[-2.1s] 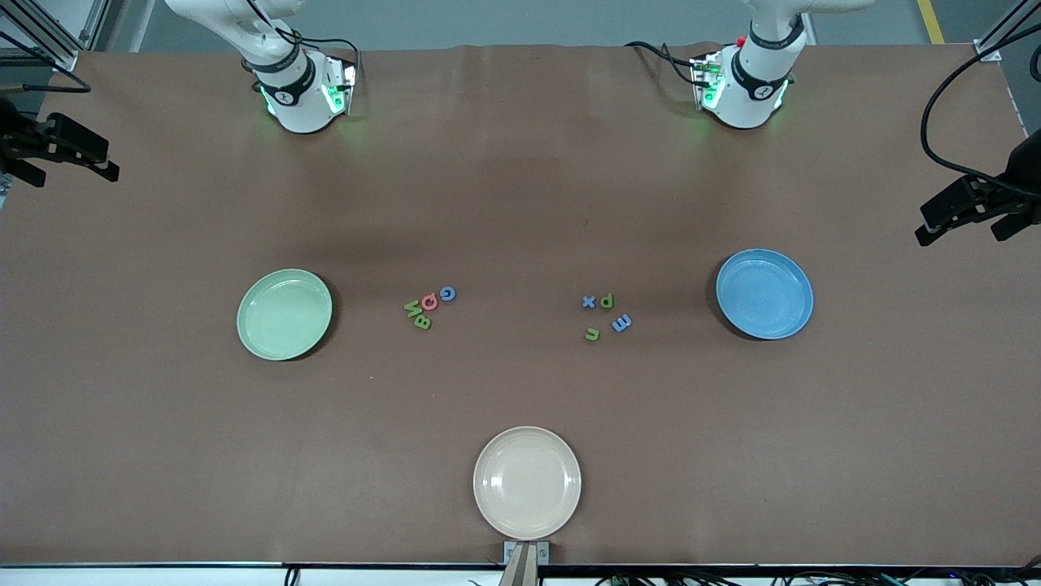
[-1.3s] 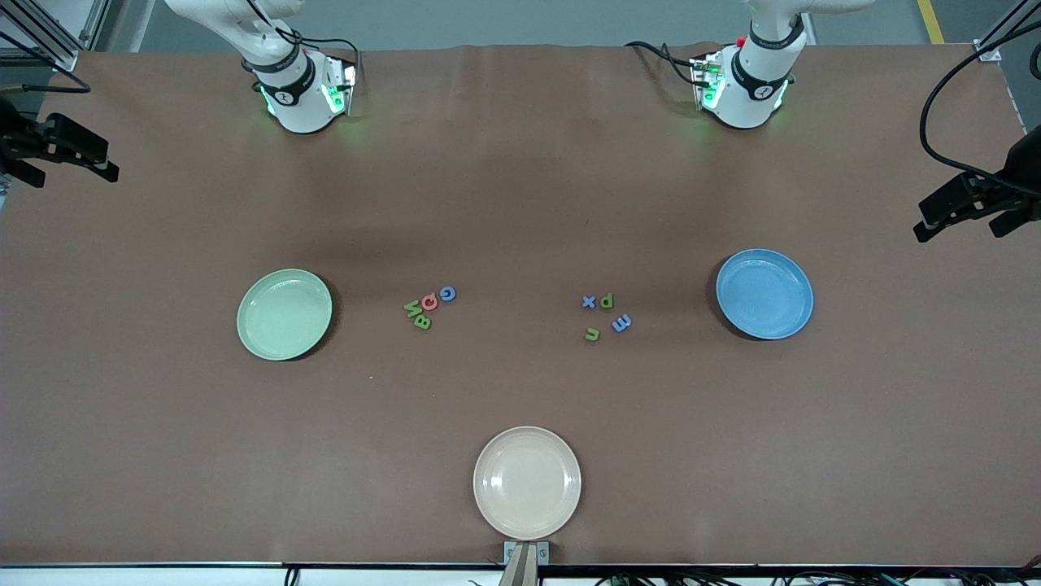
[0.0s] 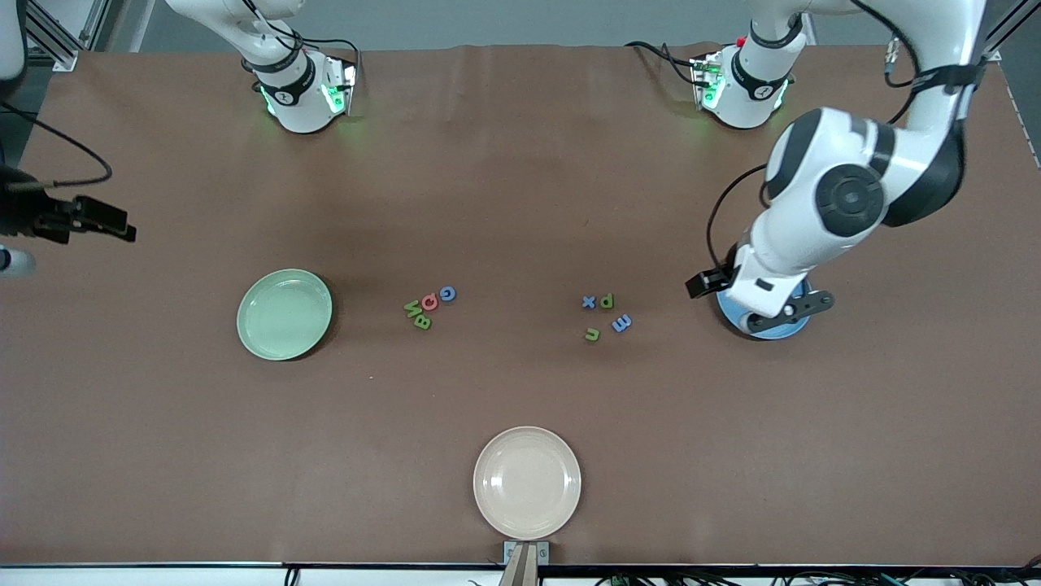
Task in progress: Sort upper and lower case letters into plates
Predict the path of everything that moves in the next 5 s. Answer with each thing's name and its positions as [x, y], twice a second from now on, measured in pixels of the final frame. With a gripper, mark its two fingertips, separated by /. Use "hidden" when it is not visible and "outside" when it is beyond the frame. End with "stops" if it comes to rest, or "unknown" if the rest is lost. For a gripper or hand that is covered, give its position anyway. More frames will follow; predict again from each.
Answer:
robot's left gripper: [699, 292]/[748, 277] [643, 319]/[684, 300] [618, 322]/[655, 302] [610, 327]/[645, 306] [607, 331]/[641, 310] [606, 333]/[637, 314] [610, 332]/[633, 317] [614, 331]/[628, 321] [621, 337]/[635, 328] [691, 312]/[710, 307] [747, 293]/[766, 293]
robot's right gripper: [72, 234]/[132, 232] [120, 268]/[170, 270] [230, 296]/[276, 309] [344, 323]/[385, 338] [376, 342]/[413, 356] [406, 330]/[437, 343] [411, 329]/[440, 341] [410, 312]/[438, 324] [411, 307]/[439, 318] [406, 318]/[432, 329] [411, 320]/[434, 329]

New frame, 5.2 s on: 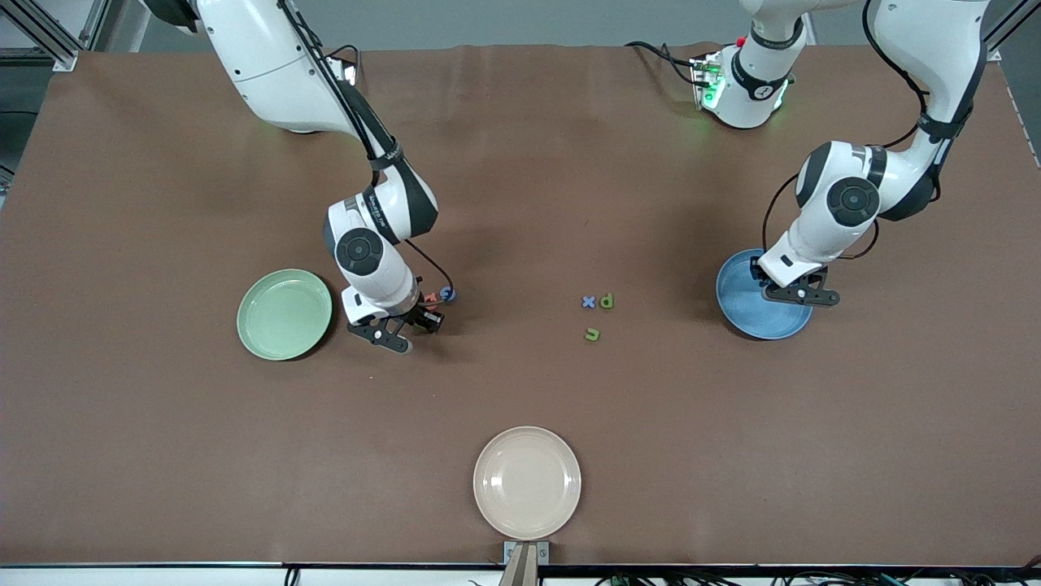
robot's left gripper: [762, 284]/[781, 286] [762, 278]/[780, 281] [755, 281]/[782, 284] [710, 301]/[755, 312] [621, 324]/[664, 333] [593, 328]/[635, 337] [578, 326]/[618, 334] [582, 327]/[612, 334] [583, 331]/[606, 336] [589, 334]/[601, 337] [617, 340]/[630, 342]
robot's right gripper: [415, 320]/[434, 328] [414, 318]/[428, 324] [315, 322]/[330, 327] [270, 312]/[285, 315] [277, 303]/[294, 306] [268, 303]/[307, 311] [320, 304]/[358, 317] [364, 298]/[394, 323] [389, 290]/[410, 320] [407, 285]/[420, 316] [417, 297]/[424, 312]

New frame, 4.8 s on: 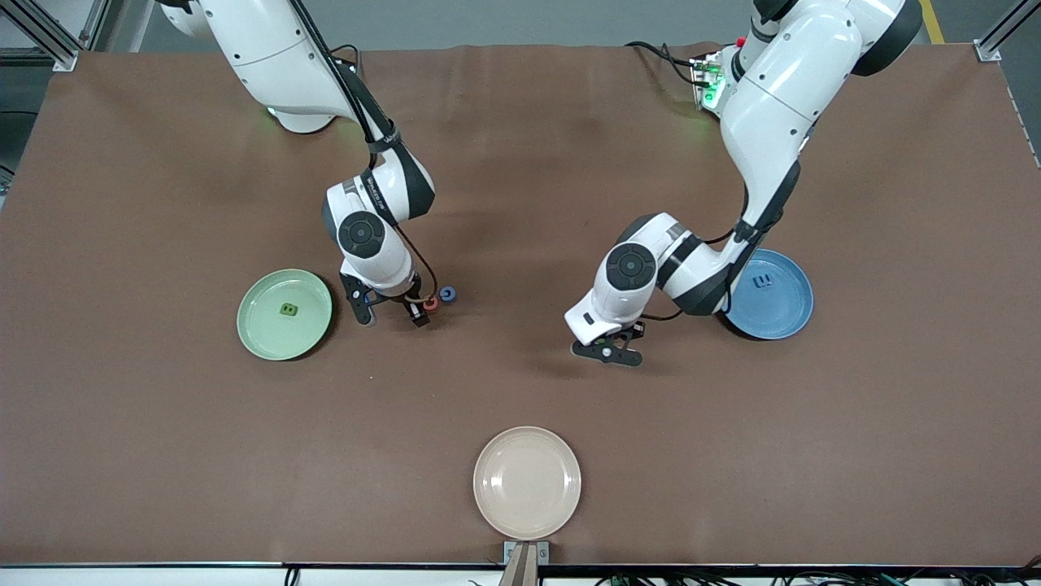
robot's left gripper: [597, 335]/[609, 338] [654, 338]/[667, 341] [729, 316]/[742, 320] [764, 305]/[777, 309] [777, 303]/[789, 307] [769, 302]/[794, 311] [728, 307]/[772, 320] [645, 298]/[688, 306] [600, 297]/[641, 303] stops
robot's right gripper: [414, 289]/[425, 315] [415, 300]/[421, 313] [365, 308]/[373, 320] [302, 308]/[312, 318] [307, 302]/[316, 312] [302, 298]/[321, 318] [360, 293]/[384, 325] [406, 297]/[428, 329] [424, 296]/[441, 319] [428, 301]/[437, 312] [374, 305]/[385, 317]

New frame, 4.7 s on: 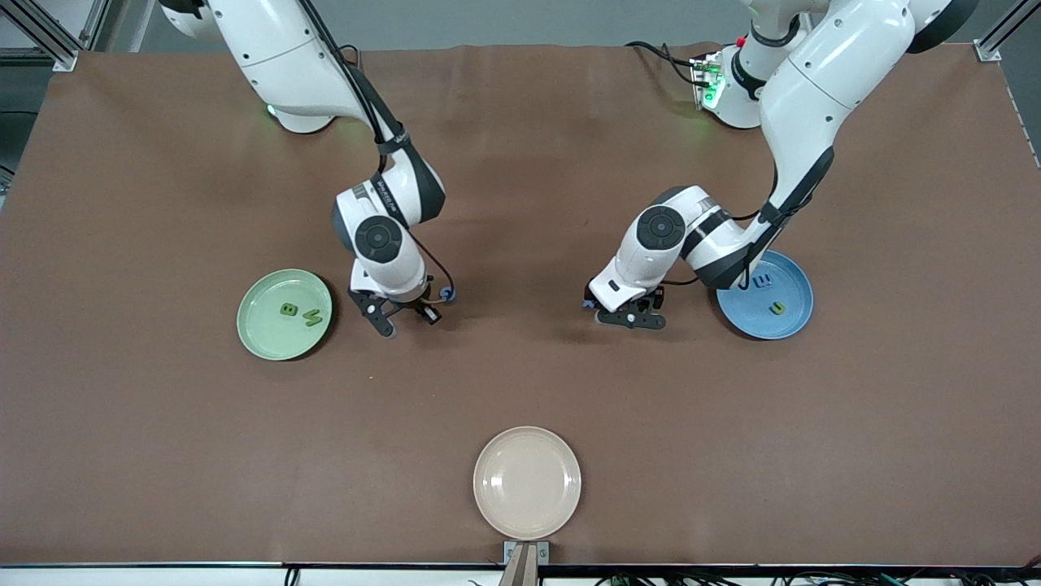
robot's left gripper: [597, 304]/[638, 309] [599, 304]/[637, 309] [605, 303]/[631, 306] [606, 301]/[628, 304] [609, 302]/[622, 303] [620, 307]/[633, 308] [682, 313]/[696, 315] [744, 297]/[758, 301] [740, 290]/[753, 295] [733, 288]/[751, 295] [713, 289]/[756, 302]
robot's right gripper: [421, 303]/[430, 315] [306, 302]/[319, 312] [293, 287]/[306, 295] [293, 284]/[305, 293] [281, 278]/[313, 298] [347, 279]/[377, 303] [417, 294]/[442, 321] [434, 293]/[457, 319] [441, 290]/[460, 312] [449, 291]/[459, 302] [401, 299]/[412, 310]

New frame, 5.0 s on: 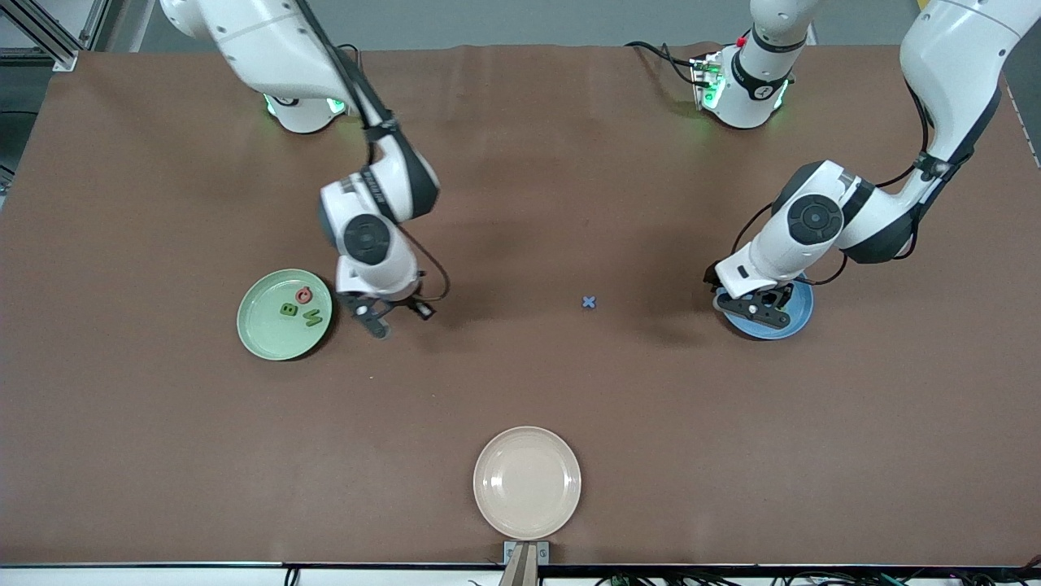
robot's left gripper: [716, 289]/[758, 303] [640, 285]/[686, 290] [592, 295]/[635, 294] [572, 301]/[614, 300] [576, 303]/[605, 302] [578, 303]/[601, 302] [579, 304]/[598, 304] [581, 304]/[593, 303] [612, 315]/[625, 315] [705, 309]/[719, 311] [777, 295]/[790, 298]
robot's right gripper: [410, 298]/[421, 309] [286, 304]/[300, 313] [258, 302]/[270, 309] [256, 298]/[268, 304] [258, 288]/[280, 299] [221, 289]/[262, 300] [122, 305]/[176, 310] [70, 299]/[129, 305] [59, 293]/[120, 299] [55, 295]/[117, 300] [72, 277]/[130, 281]

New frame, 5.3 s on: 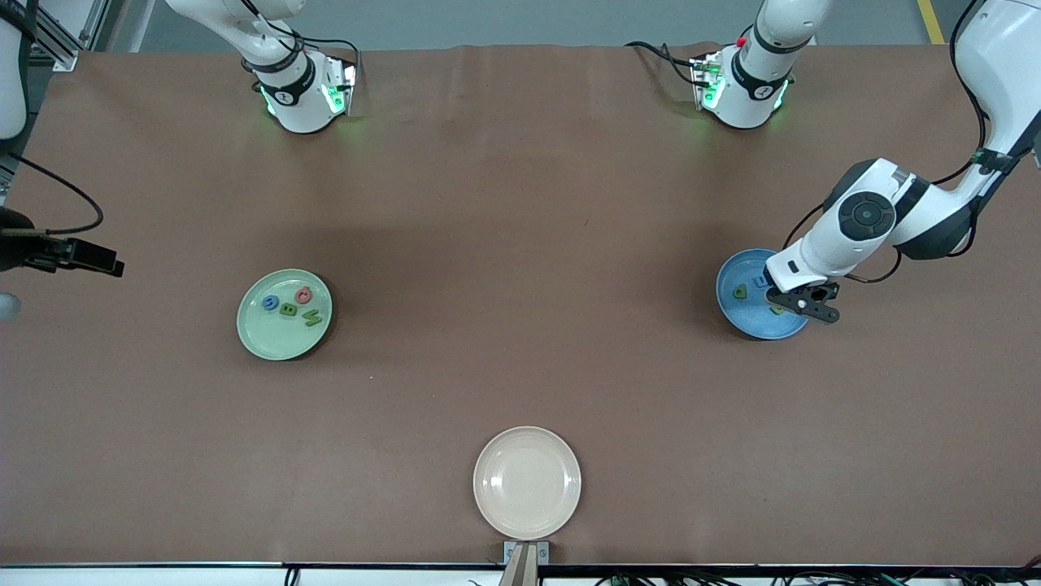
robot's left gripper: [781, 292]/[794, 297] [779, 293]/[791, 297] [777, 291]/[795, 298] [770, 292]/[814, 306] [781, 302]/[829, 314] [785, 306]/[833, 316] [790, 308]/[836, 315] [806, 304]/[854, 311] [823, 298]/[874, 303] [836, 295]/[889, 298] [850, 289]/[904, 292]
robot's right gripper: [61, 264]/[120, 269] [60, 226]/[118, 232] [42, 210]/[102, 215] [38, 204]/[102, 207] [22, 180]/[87, 185] [15, 159]/[81, 164] [20, 157]/[86, 160] [20, 158]/[86, 161] [22, 158]/[88, 161] [27, 156]/[92, 159] [32, 156]/[96, 159]

